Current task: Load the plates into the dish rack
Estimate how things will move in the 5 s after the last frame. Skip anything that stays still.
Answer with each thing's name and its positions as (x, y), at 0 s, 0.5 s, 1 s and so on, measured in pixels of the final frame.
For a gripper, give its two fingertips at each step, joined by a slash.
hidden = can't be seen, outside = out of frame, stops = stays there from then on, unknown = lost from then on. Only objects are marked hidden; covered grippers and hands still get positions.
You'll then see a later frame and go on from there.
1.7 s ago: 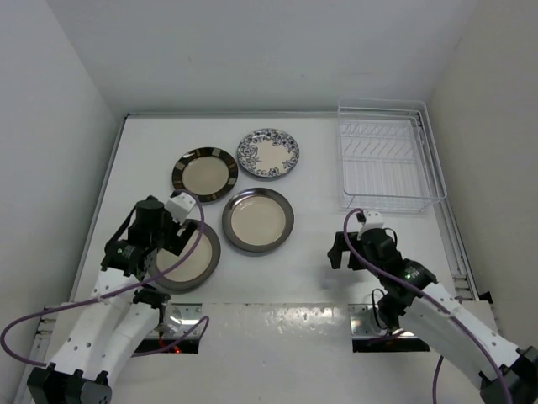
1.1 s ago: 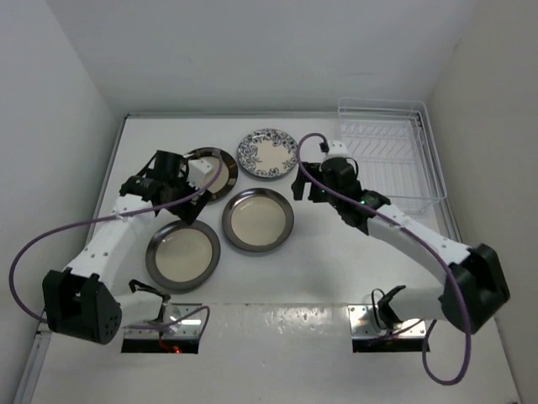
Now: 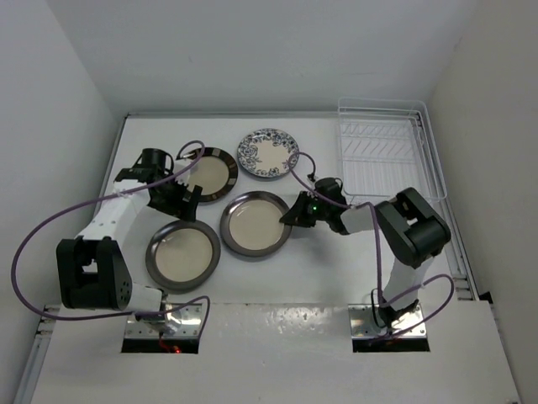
cream plate with grey rim: (256, 224) (322, 158) (381, 99) (376, 116) (364, 124) stops
cream plate with grey rim: (183, 255) (183, 255) (183, 255) (183, 255) (183, 255) (183, 255) (189, 258) (202, 254) (220, 223) (232, 224) (246, 199)
robot's left gripper: (170, 210)/(195, 219) (174, 203)/(198, 212) (176, 202)/(199, 210) (176, 203)/(199, 210) (157, 203)/(182, 212) (142, 227)/(168, 234) (165, 244)/(167, 244) (180, 237)/(181, 237) (215, 190)/(216, 191) (226, 194)/(227, 195) (213, 163)/(227, 183)
robot's right gripper: (282, 220)/(283, 221) (328, 123)/(329, 123) (404, 93)/(406, 93) (399, 103)/(400, 103) (384, 109)/(385, 108) (364, 113)/(386, 111) (370, 101)/(399, 100) (343, 137)/(371, 131) (265, 201)/(278, 185) (241, 207)/(247, 197) (252, 195)/(252, 194)

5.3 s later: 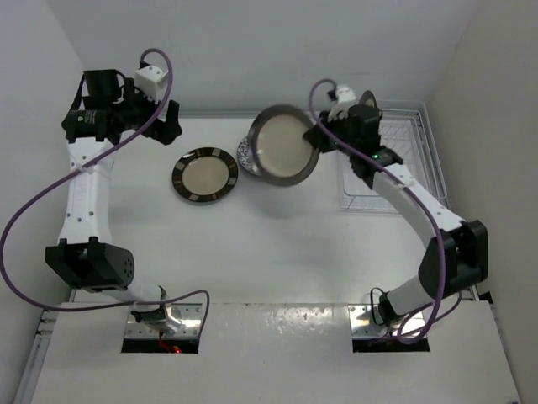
cream plate with grey rim: (283, 146) (418, 71) (398, 106) (386, 115) (378, 123) (375, 126) stops
robot's left gripper: (156, 115)/(183, 131) (162, 139)/(187, 152) (163, 142)/(188, 153) (162, 144)/(187, 155) (162, 146)/(187, 157) (163, 147)/(187, 158) (164, 154)/(188, 164) (168, 164)/(192, 172) (167, 166)/(191, 174) stops
robot's right gripper: (306, 133)/(307, 133) (443, 69)/(445, 69) (420, 93)/(422, 93) (406, 107)/(408, 107) (389, 117)/(390, 117) (381, 118)/(396, 118) (412, 91)/(438, 100) (293, 143)/(318, 151) (286, 160)/(298, 169) (289, 158)/(290, 159) (297, 150)/(297, 151)

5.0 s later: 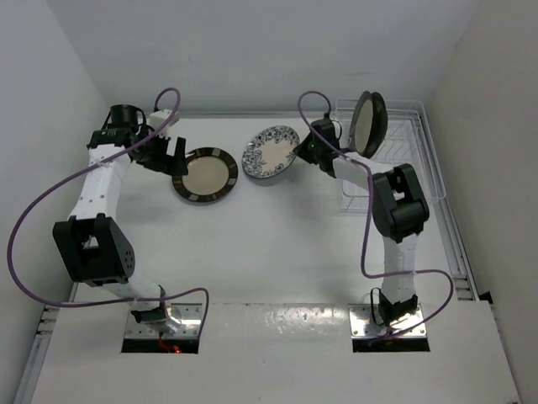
blue floral plate: (271, 151) (309, 97) (385, 89) (431, 92) (399, 116) hidden hidden (384, 127) stops
plate with dark striped rim: (205, 174) (205, 174) (205, 174) (205, 174) (205, 174) (205, 174) (205, 174) (205, 174) (205, 174) (214, 171) (233, 175)
robot's left gripper: (163, 164)/(187, 172) (165, 163)/(189, 171) (167, 163)/(190, 171) (167, 163)/(190, 171) (163, 164)/(187, 172) (163, 165)/(187, 173) (163, 165)/(187, 173) (164, 166)/(187, 173) (173, 196)/(197, 192) (185, 186)/(198, 181) (204, 181)/(205, 181)
robot's right gripper: (297, 150)/(297, 151) (338, 95)/(339, 95) (470, 64)/(471, 65) (459, 79)/(460, 80) (419, 97)/(420, 97) (408, 101)/(408, 101) (392, 109)/(394, 108) (398, 98)/(411, 96) (428, 83)/(454, 87) (398, 102)/(427, 102) (385, 107)/(415, 105)

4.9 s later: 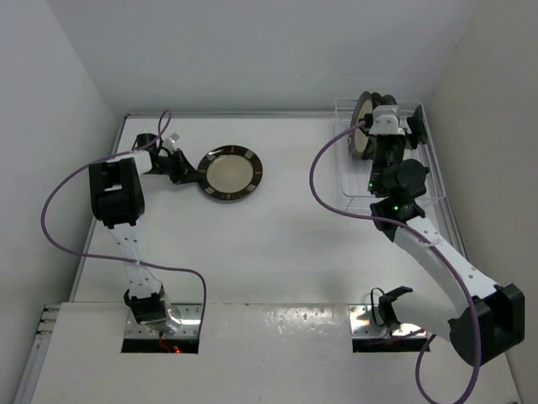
plate with dark striped rim: (230, 173) (247, 184) (254, 196) (253, 203) (269, 184) (379, 115) (450, 76) (420, 115) (412, 119) (407, 115) (401, 123)
robot's left gripper: (203, 180)/(203, 180) (222, 165)/(222, 165) (241, 179)/(241, 179) (245, 177)/(245, 177) (224, 134)/(240, 153) (171, 113)/(196, 122) (175, 125)/(199, 133) (169, 138)/(193, 145) stops
robot's right gripper: (388, 106)/(418, 105) (313, 120)/(338, 96) (279, 179)/(290, 159) (264, 197)/(269, 191) (283, 180)/(285, 179) (416, 83)/(420, 83) (452, 94)/(456, 95) (429, 122)/(432, 123) (418, 126)/(422, 126) (418, 121)/(421, 121) (411, 125)/(414, 126)

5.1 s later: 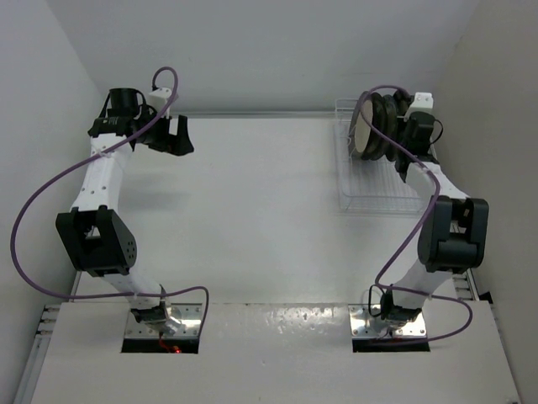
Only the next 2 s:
robot's left gripper: (169, 141)/(193, 148) (169, 141)/(193, 148) (169, 142)/(193, 149) (168, 152)/(192, 159) (189, 178)/(211, 190)
robot's right gripper: (407, 130)/(410, 130) (399, 137)/(403, 137) (410, 113)/(425, 116) (412, 127)/(445, 138) (395, 205)/(419, 225)

